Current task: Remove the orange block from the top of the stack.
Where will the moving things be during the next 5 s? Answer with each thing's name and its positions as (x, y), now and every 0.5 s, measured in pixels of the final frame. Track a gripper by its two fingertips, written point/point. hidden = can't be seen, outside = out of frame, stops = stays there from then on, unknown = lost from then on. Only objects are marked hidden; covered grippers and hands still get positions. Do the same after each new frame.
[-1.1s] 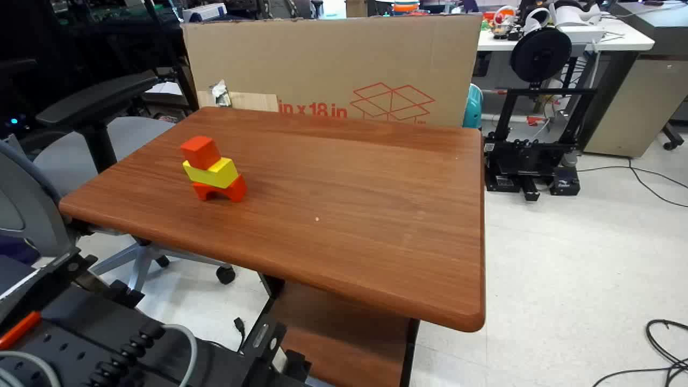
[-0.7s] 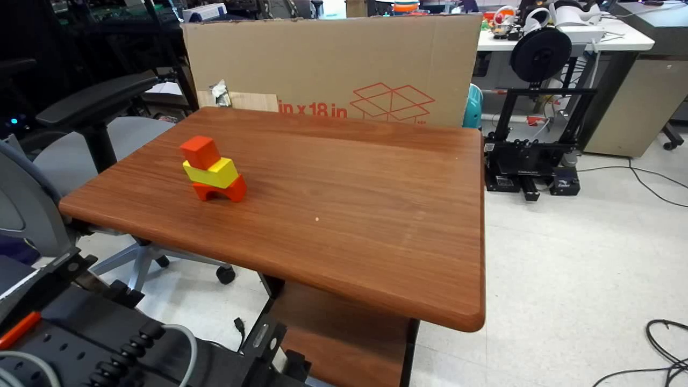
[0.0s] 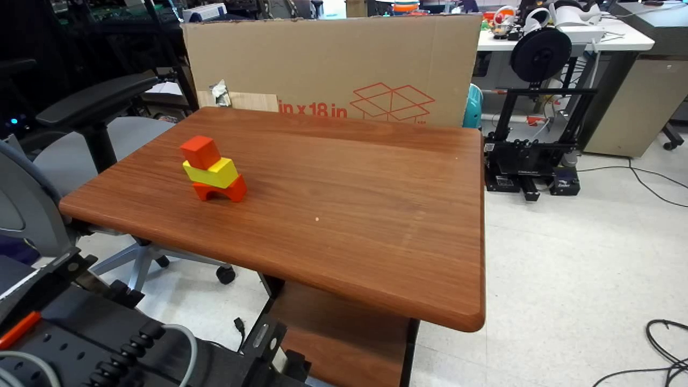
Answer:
orange cube block: (200, 153) (200, 153) (200, 153) (200, 153) (200, 153) (200, 153) (200, 150) (224, 130) (275, 131) (328, 150) (331, 155)
gripper: outside (169, 76)/(116, 68) (219, 131)/(169, 121) (227, 149)/(181, 141) (226, 152)/(180, 143) (219, 160)/(175, 151) (211, 159)/(194, 154) (225, 137)/(210, 134) (299, 129)/(281, 126) (343, 162)/(323, 161) (344, 167)/(324, 166)

